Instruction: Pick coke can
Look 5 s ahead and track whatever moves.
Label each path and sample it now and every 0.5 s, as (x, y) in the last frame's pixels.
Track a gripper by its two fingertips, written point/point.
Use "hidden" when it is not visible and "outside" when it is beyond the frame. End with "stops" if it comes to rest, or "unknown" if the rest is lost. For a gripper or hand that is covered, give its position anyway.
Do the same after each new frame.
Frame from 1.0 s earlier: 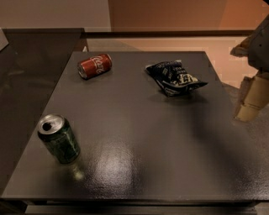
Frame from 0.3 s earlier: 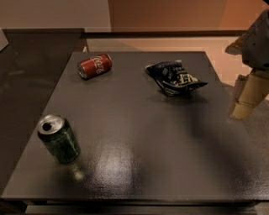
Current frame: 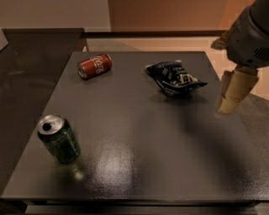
robot gripper: (221, 116)/(219, 106) (198, 104)/(196, 95) (174, 92)/(171, 83) (155, 88)/(153, 79) (141, 85)/(138, 77) (130, 83)/(126, 75) (121, 79)/(115, 70) (113, 76)/(106, 66) (110, 76)/(102, 64) (110, 78)/(101, 64) (108, 76)/(100, 65)

